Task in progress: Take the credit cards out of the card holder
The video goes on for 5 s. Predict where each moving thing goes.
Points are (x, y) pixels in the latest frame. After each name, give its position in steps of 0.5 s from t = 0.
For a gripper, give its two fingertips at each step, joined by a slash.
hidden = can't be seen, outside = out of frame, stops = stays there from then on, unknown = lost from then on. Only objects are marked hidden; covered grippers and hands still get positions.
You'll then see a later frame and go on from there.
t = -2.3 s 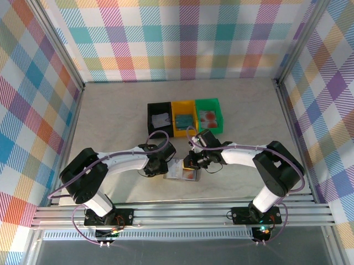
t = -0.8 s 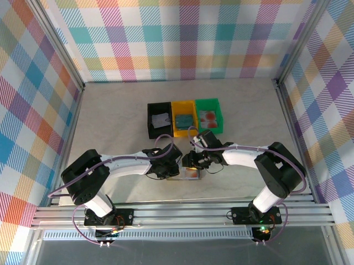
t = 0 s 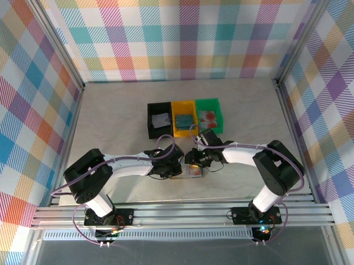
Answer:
robot's left gripper: (175, 174)/(179, 173) (175, 175)/(178, 173) (175, 174)/(178, 173) (175, 175)/(178, 173) (175, 175)/(178, 174) (174, 173)/(181, 171) (164, 174)/(172, 172) (160, 174)/(168, 173) (158, 177)/(165, 175) stops
robot's right gripper: (185, 163)/(189, 164) (184, 162)/(188, 163) (185, 162)/(188, 163) (184, 160)/(188, 161) (182, 162)/(186, 162) (186, 163)/(189, 164) (186, 163)/(190, 164) (183, 164)/(186, 165) (179, 167)/(182, 168) stops

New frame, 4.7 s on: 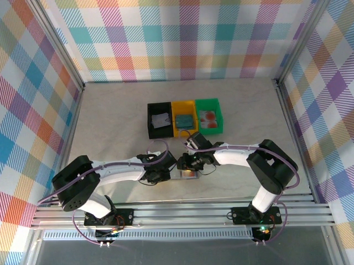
white patterned card: (175, 169) (174, 169) (174, 169) (174, 169) (174, 169) (174, 169) (175, 169) (178, 169) (180, 168) (182, 165) (183, 162)
robot's left gripper: (158, 178)/(164, 177) (158, 178)/(164, 177) (159, 178)/(164, 177) (159, 178)/(164, 177) (159, 178)/(164, 177) (159, 178)/(164, 177) (159, 178)/(164, 177) (159, 178)/(164, 177) (159, 178)/(164, 177) (160, 176)/(167, 174) (162, 167)/(169, 165)
robot's right gripper: (178, 168)/(182, 169) (177, 165)/(181, 166) (176, 165)/(180, 166) (175, 167)/(180, 168) (174, 167)/(177, 168) (176, 168)/(176, 168) (179, 169)/(179, 169) (184, 167)/(184, 167) (189, 162)/(189, 162) stops

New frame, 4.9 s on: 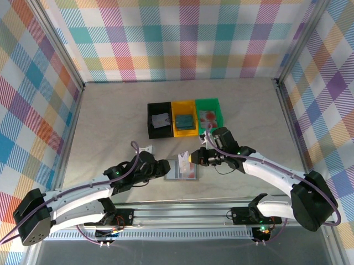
white patterned card: (184, 162) (180, 161) (177, 161) (176, 162) (174, 163) (172, 165) (170, 171) (168, 183) (170, 185) (174, 173) (178, 160)
robot's left gripper: (162, 167)/(168, 165) (167, 167)/(172, 165) (165, 164)/(169, 161) (168, 163)/(172, 160) (170, 161)/(172, 159) (169, 160)/(169, 160) (172, 166)/(172, 166) (171, 176)/(171, 176) (173, 178)/(173, 178) (168, 175)/(175, 175) (151, 166)/(159, 165)
robot's right gripper: (189, 160)/(189, 160) (185, 159)/(185, 159) (184, 158)/(184, 158) (181, 160)/(181, 160) (179, 162)/(179, 162) (178, 162)/(178, 162) (178, 160)/(182, 160) (177, 173)/(179, 171) (176, 179)/(177, 177) (176, 178)/(176, 178) (186, 158)/(186, 158)

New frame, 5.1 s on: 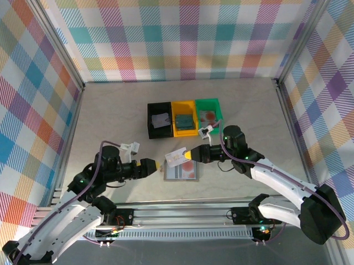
white patterned card: (178, 157) (177, 153) (175, 153) (173, 149) (163, 134) (159, 126) (160, 123) (161, 121) stops
robot's left gripper: (151, 167)/(159, 165) (162, 155)/(165, 151) (170, 153)/(171, 152) (170, 153)/(170, 153) (158, 131)/(158, 131) (154, 123)/(154, 123) (157, 113)/(158, 113) (160, 114)/(160, 114) stops
robot's right gripper: (186, 155)/(186, 155) (185, 151)/(185, 151) (183, 152)/(183, 152) (183, 152)/(183, 152) (191, 146)/(198, 147) (195, 150)/(205, 150) (196, 152)/(207, 151) (197, 154)/(207, 153) stops

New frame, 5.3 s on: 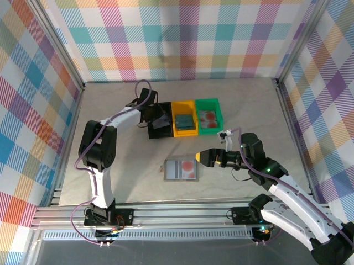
robot's left gripper: (157, 114)/(159, 113) (150, 109)/(155, 107) (143, 105)/(152, 100) (162, 149)/(175, 145) (175, 165)/(184, 163) (180, 169)/(185, 168) stops
robot's right gripper: (197, 156)/(207, 155) (197, 156)/(207, 156) (195, 157)/(207, 158) (195, 161)/(208, 165) (196, 162)/(208, 167) (196, 163)/(206, 167) (196, 165)/(200, 167) (195, 167)/(196, 167) (195, 168)/(195, 168) stops

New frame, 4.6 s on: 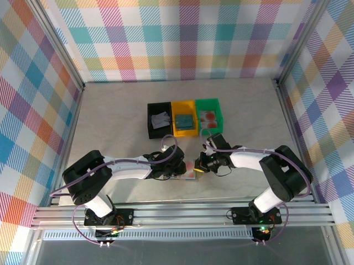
card with red circles: (188, 169) (187, 169) (187, 169) (186, 169) (186, 169) (186, 169) (185, 169) (184, 169) (183, 169) (181, 169) (179, 168)
robot's left gripper: (181, 169)/(184, 169) (181, 170)/(183, 169) (182, 169)/(182, 169) (180, 168)/(181, 168) (179, 170)/(181, 170) (178, 171)/(183, 170) (179, 171)/(182, 170) (179, 170)/(180, 170) (179, 169)/(179, 169) (176, 169)/(176, 169) (174, 168)/(174, 168)

